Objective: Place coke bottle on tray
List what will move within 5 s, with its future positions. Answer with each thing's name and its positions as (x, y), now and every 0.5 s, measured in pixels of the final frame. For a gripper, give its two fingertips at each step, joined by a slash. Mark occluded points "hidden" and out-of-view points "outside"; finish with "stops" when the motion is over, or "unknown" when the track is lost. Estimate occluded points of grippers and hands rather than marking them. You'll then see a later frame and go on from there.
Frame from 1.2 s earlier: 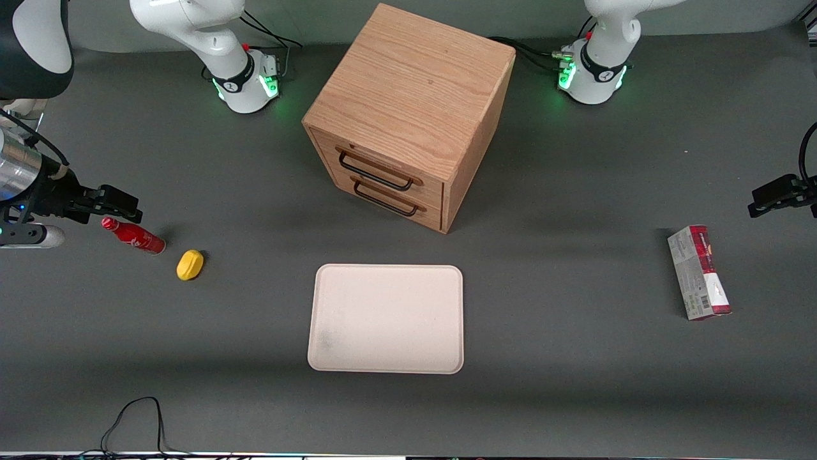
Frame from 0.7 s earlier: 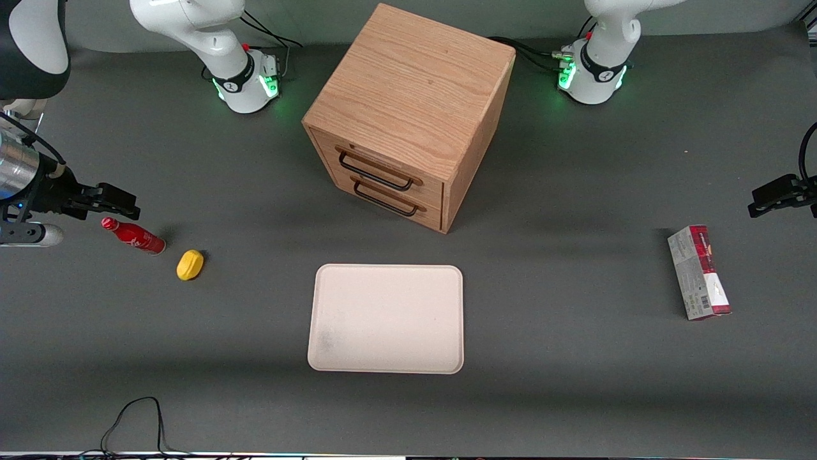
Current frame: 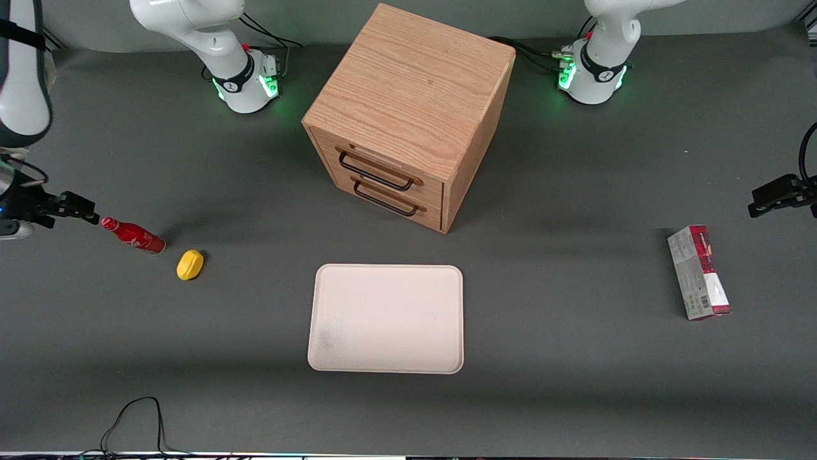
red coke bottle: (135, 236) (135, 236) (135, 236) (134, 236) (132, 236) (130, 234) (128, 229) (210, 264) (309, 308) (321, 327) (325, 336)
gripper: (56, 225)/(97, 221) (85, 222)/(122, 218) (95, 228)/(129, 223) (102, 231)/(129, 228) (113, 231)/(125, 229) (87, 236)/(100, 234) (82, 229)/(98, 228) (186, 240)/(203, 242) (293, 307)/(307, 309) (313, 330)/(327, 331) (304, 334)/(335, 336)

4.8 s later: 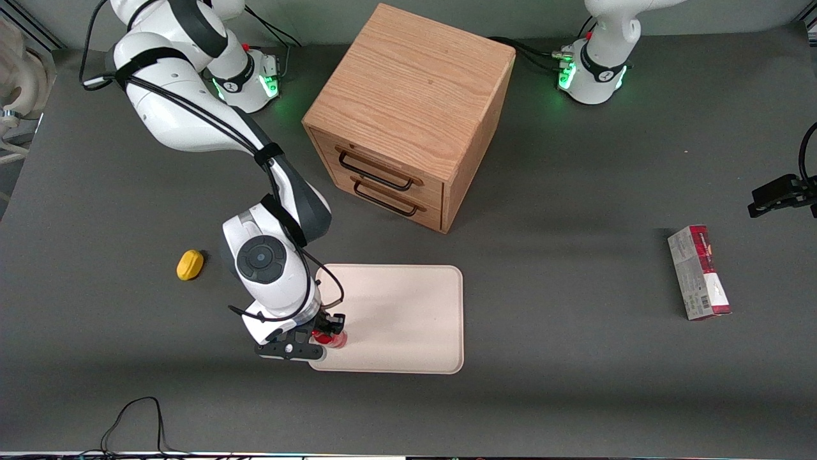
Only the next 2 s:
gripper: (313, 333)/(330, 334) (298, 337)/(337, 341) (258, 328)/(301, 335) (153, 289)/(199, 299) (91, 198)/(136, 203)

